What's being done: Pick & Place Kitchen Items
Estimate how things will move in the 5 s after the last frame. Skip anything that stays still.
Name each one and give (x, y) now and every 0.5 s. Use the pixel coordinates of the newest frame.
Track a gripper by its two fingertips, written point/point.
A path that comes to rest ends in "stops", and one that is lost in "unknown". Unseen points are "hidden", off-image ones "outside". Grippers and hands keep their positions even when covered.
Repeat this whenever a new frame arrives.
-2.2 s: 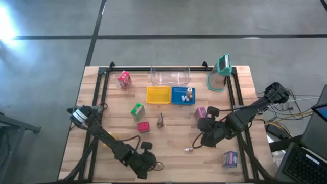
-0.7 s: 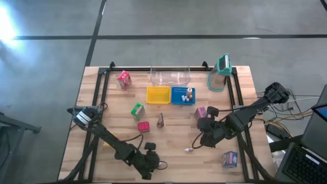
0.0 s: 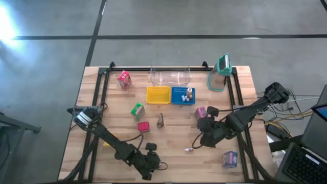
robot's left gripper: (160, 161)/(160, 167) (161, 161)/(160, 166) (161, 161)/(160, 165) (161, 161)/(160, 165) (161, 159)/(161, 164) (161, 159)/(160, 163) (161, 158)/(161, 163) (161, 158)/(160, 163) (161, 159)/(160, 163) (162, 159)/(161, 163) (166, 159)/(166, 163)
robot's right gripper: (199, 126)/(199, 124) (199, 125)/(199, 124) (194, 129)/(194, 127) (185, 147)/(185, 144) (180, 151)/(180, 147) (178, 154)/(177, 148) (178, 156)/(178, 151) (169, 167)/(168, 162) (165, 170)/(165, 165) (164, 168)/(164, 161) (163, 165)/(163, 160)

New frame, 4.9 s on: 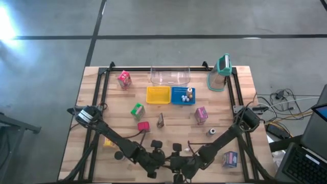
robot's left gripper: (166, 159)/(165, 163) (167, 159)/(166, 163) (167, 159)/(167, 163) (167, 159)/(167, 163) (167, 157)/(166, 164) (160, 145)/(160, 153) (163, 142)/(164, 149) (169, 138)/(169, 145) (162, 136)/(162, 144) stops
robot's right gripper: (163, 165)/(163, 160) (163, 164)/(163, 158) (163, 162)/(163, 160) (163, 162)/(164, 160) (164, 162)/(164, 160) (176, 142)/(177, 140) (179, 111)/(180, 109) (176, 93)/(177, 91) (173, 92)/(174, 91) (174, 92)/(175, 91) (175, 89)/(176, 88)

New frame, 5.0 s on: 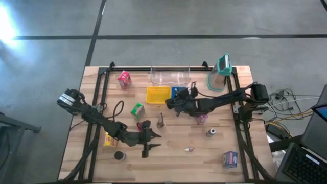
robot's right gripper: (175, 89)/(176, 88) (173, 92)/(175, 92) (175, 93)/(176, 92) (175, 94)/(176, 94) (175, 94)/(176, 94) (175, 94)/(176, 94) (174, 94)/(177, 94) (174, 93)/(176, 92) (173, 95)/(176, 93) (186, 134)/(186, 133) (196, 150)/(196, 147)

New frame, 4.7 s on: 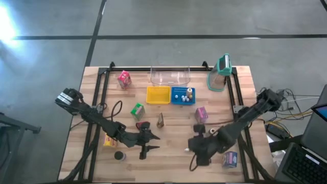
robot's right gripper: (190, 147)/(190, 145) (196, 151)/(196, 147) (195, 153)/(194, 147) (192, 153)/(192, 147) (189, 153)/(189, 148) (188, 154)/(188, 148) (188, 152)/(187, 148) (186, 153)/(186, 149) (187, 152)/(187, 148) (186, 151)/(186, 148) (181, 152)/(181, 149)

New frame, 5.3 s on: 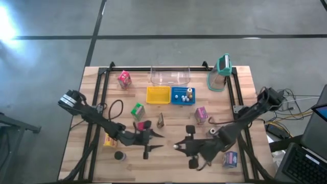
small white bottle with red label: (177, 147) (174, 146) (165, 137) (158, 129) (157, 129) (157, 129) (157, 129) (157, 129) hidden hidden hidden
brown tube: (160, 121) (160, 121) (160, 121) (160, 121) (160, 121) (160, 121) (160, 121) (159, 118) (156, 116) (150, 112) (150, 112)
robot's left gripper: (164, 137)/(164, 145) (171, 141)/(171, 150) (167, 144)/(167, 153) (157, 132)/(159, 140) (148, 125)/(150, 133) stops
robot's right gripper: (175, 149)/(175, 145) (172, 148)/(172, 144) (173, 147)/(173, 145) (175, 141)/(176, 139) (163, 138)/(164, 135) (159, 136)/(160, 131) (160, 134)/(161, 129) (159, 131)/(161, 125) (156, 132)/(156, 127) stops

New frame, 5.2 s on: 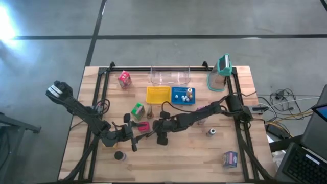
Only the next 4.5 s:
small white bottle with red label: hidden hidden hidden hidden hidden hidden hidden (159, 146) (164, 155) (165, 170)
robot's left gripper: (147, 125)/(149, 133) (147, 125)/(149, 133) (147, 125)/(149, 133) (147, 126)/(149, 133) (147, 126)/(149, 133) (147, 126)/(149, 134) (148, 126)/(149, 134) (148, 127)/(149, 135) (150, 132)/(151, 140) (162, 157)/(158, 166)
robot's right gripper: (155, 132)/(156, 127) (155, 132)/(155, 127) (154, 133)/(155, 128) (155, 133)/(156, 129) (156, 133)/(156, 129) (156, 132)/(156, 129) (156, 133)/(156, 130) (158, 144)/(158, 141) (163, 155)/(163, 152) (164, 175)/(163, 172)

